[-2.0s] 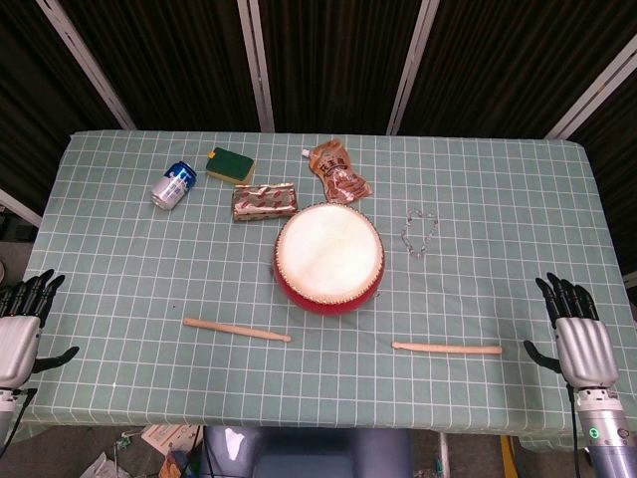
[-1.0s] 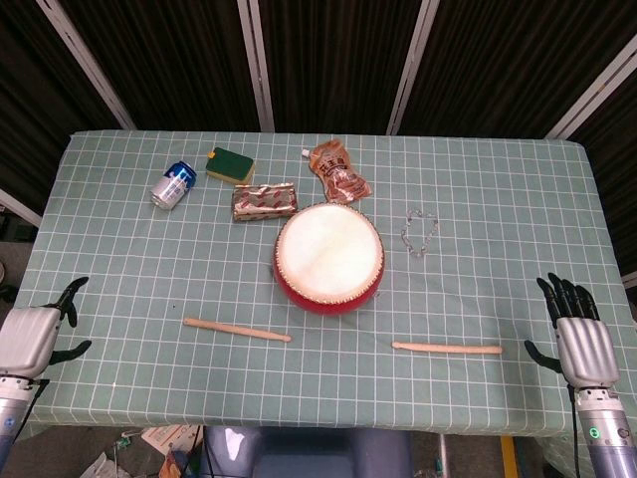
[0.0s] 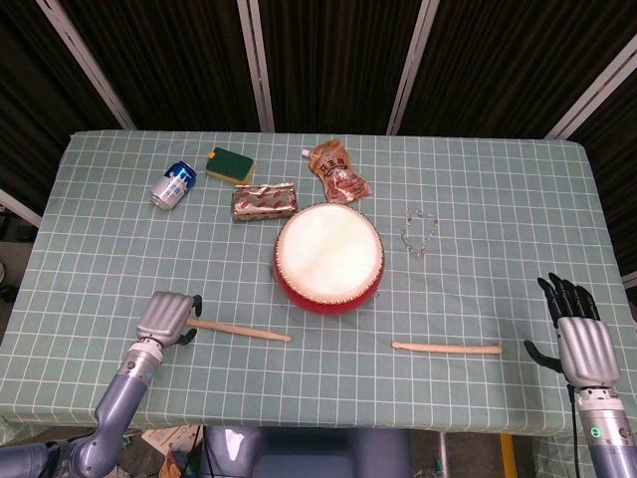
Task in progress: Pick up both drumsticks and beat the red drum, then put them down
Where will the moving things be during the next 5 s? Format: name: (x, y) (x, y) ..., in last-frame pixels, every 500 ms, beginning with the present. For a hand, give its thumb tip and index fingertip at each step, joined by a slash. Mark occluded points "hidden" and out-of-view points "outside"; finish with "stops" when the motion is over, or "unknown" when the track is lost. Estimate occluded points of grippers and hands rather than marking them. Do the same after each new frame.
wooden drumstick: (237, 330) (237, 330) (237, 330) (229, 312) (180, 302) (172, 301) stops
left robot hand: (195, 330)/(197, 315) (210, 331)/(212, 318) (215, 330)/(217, 321) (201, 315)/(200, 306) (149, 308)/(148, 298) (141, 308)/(139, 298) stops
right robot hand: (526, 342)/(538, 279) (525, 341)/(538, 278) (525, 342)/(538, 279) (524, 342)/(536, 279) (516, 348)/(516, 299) (490, 362)/(489, 335) (473, 364)/(474, 347) (469, 356)/(470, 343) (469, 356)/(471, 343) (469, 354)/(471, 343) (466, 350)/(467, 340)

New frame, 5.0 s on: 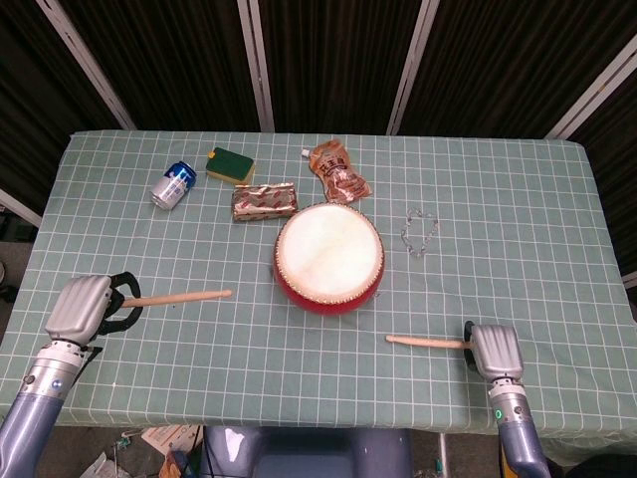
wooden drumstick: (170, 299) (167, 296) (161, 280) (155, 250) (153, 233) (150, 227) (150, 226) (150, 230) (156, 229) (193, 224) (253, 216)
wooden drumstick: (442, 344) (457, 327) (487, 291) (449, 264) (411, 254) (386, 244) (373, 234) (378, 257) (407, 222) (449, 217) (477, 211)
left robot hand: (139, 306)/(137, 296) (137, 304)/(135, 295) (131, 288)/(129, 278) (126, 261)/(123, 251) (126, 243)/(123, 234) (126, 238)/(122, 228) (125, 238)/(122, 228) (125, 242)/(122, 232) (131, 240)/(128, 231) (169, 230)/(167, 221) (227, 219)/(228, 209)
right robot hand: (466, 350)/(467, 340) (485, 334)/(485, 324) (516, 304)/(518, 294) (480, 276)/(482, 265) (440, 264)/(442, 254) (415, 253)/(417, 243) (400, 246)/(403, 235) (403, 266)/(404, 254) (435, 233)/(437, 221) (478, 230)/(481, 219) (505, 226)/(509, 215)

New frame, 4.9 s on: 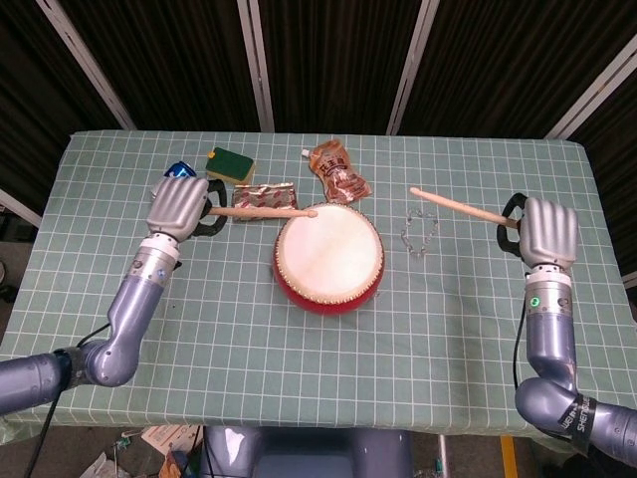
wooden drumstick: (250, 212) (263, 232) (278, 229) (255, 208) (189, 218) (160, 224) (154, 222) (161, 225) (206, 224) (271, 217) (272, 243)
wooden drumstick: (473, 211) (494, 211) (503, 209) (487, 211) (451, 219) (416, 229) (404, 249) (427, 236) (461, 215) (485, 213) (503, 219)
left robot hand: (224, 215)/(224, 205) (240, 235)/(243, 224) (252, 232)/(257, 220) (227, 213)/(228, 201) (165, 226)/(162, 215) (139, 232)/(135, 222) (133, 231)/(129, 221) (139, 233)/(136, 223) (182, 229)/(180, 219) (243, 220)/(243, 210) (248, 247)/(253, 235)
right robot hand: (501, 226)/(505, 215) (520, 226)/(524, 216) (528, 224)/(532, 214) (513, 226)/(516, 215) (479, 231)/(480, 220) (446, 239)/(446, 228) (431, 254)/(430, 242) (454, 243)/(454, 231) (489, 227)/(492, 216) (513, 226)/(517, 216) (529, 233)/(532, 223)

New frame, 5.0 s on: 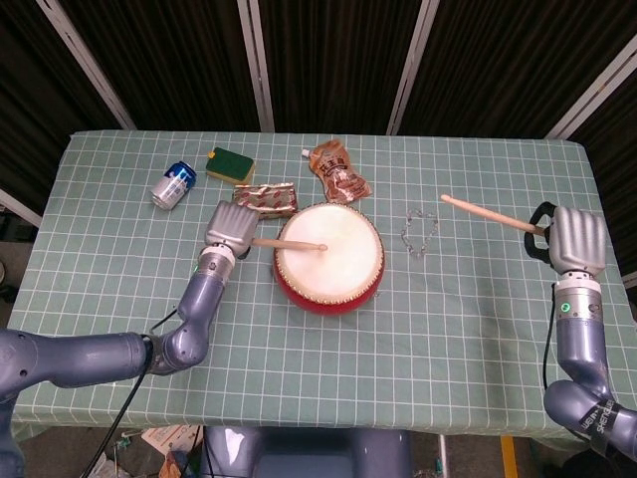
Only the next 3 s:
wooden drumstick: (272, 243) (270, 235) (219, 275) (203, 305) (212, 321) (219, 320) (219, 320)
wooden drumstick: (503, 219) (504, 222) (494, 265) (485, 307) (481, 334) (484, 340) (480, 349)
left robot hand: (248, 247)/(253, 235) (240, 237)/(245, 224) (192, 279)/(194, 267) (178, 310)/(178, 299) (186, 326)/(186, 315) (191, 331)/(192, 308) (181, 334)/(187, 292)
right robot hand: (529, 233)/(532, 223) (530, 237)/(535, 226) (523, 275)/(524, 265) (514, 314)/(514, 304) (510, 340)/(509, 330) (514, 345)/(512, 330) (518, 351)/(511, 314)

